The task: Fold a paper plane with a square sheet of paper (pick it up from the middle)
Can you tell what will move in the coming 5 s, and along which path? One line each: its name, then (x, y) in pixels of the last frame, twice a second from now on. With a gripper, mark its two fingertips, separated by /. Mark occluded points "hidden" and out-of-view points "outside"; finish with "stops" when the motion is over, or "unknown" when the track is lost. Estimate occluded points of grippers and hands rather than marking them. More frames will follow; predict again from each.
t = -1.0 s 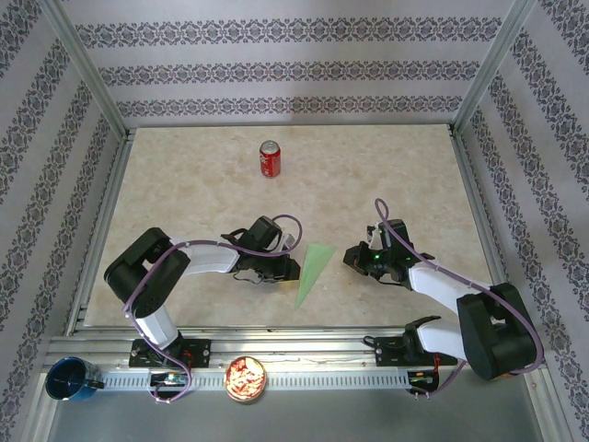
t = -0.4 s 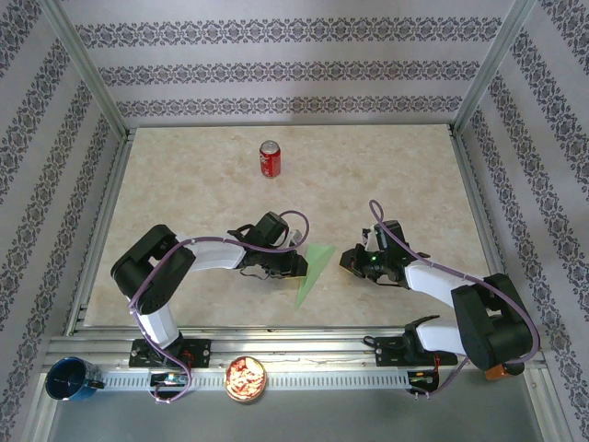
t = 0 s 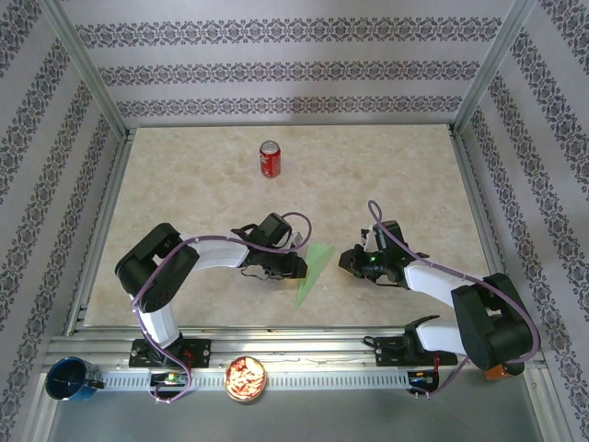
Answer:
green paper plane: (314, 268) (315, 268) (313, 268) (299, 264) (285, 260) (280, 259) (280, 258) (279, 253) (280, 248) stops
robot's left gripper: (299, 277)/(306, 277) (304, 280)/(309, 279) (311, 282)/(312, 282) (291, 267)/(291, 267) (273, 268)/(274, 268) (274, 270)/(277, 270) (275, 270)/(279, 271) (273, 265)/(277, 265) (273, 257)/(278, 257) stops
robot's right gripper: (337, 263)/(339, 265) (335, 264)/(338, 265) (334, 264)/(337, 266) (333, 259)/(337, 261) (330, 257)/(334, 259) (313, 260)/(318, 262) (310, 261)/(315, 263) (311, 259)/(317, 262) (322, 255)/(327, 258) (327, 251)/(332, 254) (332, 247)/(336, 250)

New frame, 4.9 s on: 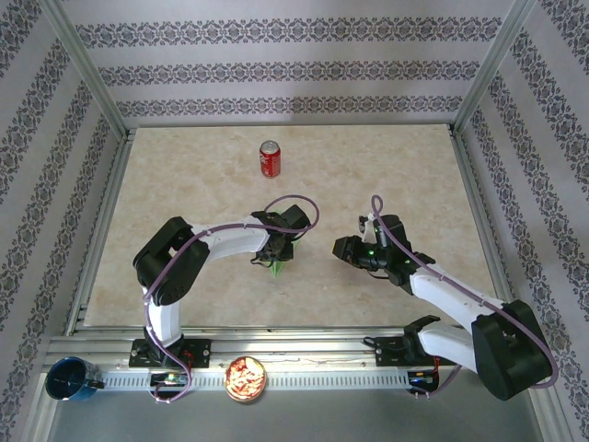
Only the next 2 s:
robot's left gripper: (270, 254)/(280, 254) (268, 246)/(283, 245) (222, 229)/(250, 226) (153, 231)/(185, 221) (173, 210)/(204, 209)
robot's right gripper: (332, 248)/(336, 250) (342, 247)/(347, 250) (377, 211)/(398, 216) (382, 213)/(414, 213) (381, 207)/(412, 207)

